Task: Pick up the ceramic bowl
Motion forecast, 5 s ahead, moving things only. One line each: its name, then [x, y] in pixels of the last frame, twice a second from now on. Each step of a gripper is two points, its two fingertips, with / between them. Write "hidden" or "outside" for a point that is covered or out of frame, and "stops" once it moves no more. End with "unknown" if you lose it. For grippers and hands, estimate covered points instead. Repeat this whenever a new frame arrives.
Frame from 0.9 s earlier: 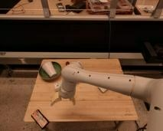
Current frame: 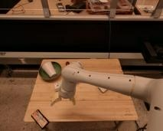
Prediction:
robot's right gripper: [72, 104]/[52, 105] [72, 104]/[52, 105] [72, 104]/[53, 105] [79, 87]/[61, 88] [81, 73]/[65, 73] [80, 73]/[64, 73] [73, 69]/[58, 68] [69, 65]/[57, 64] [63, 67]/[58, 66] [64, 66]/[56, 66] [65, 65]/[56, 65]

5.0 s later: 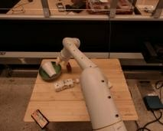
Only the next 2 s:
robot's right gripper: [65, 65]/[56, 65] [65, 68]/[56, 68] [64, 69]/[56, 70] [61, 71]/[56, 71] [58, 69]/[57, 69]

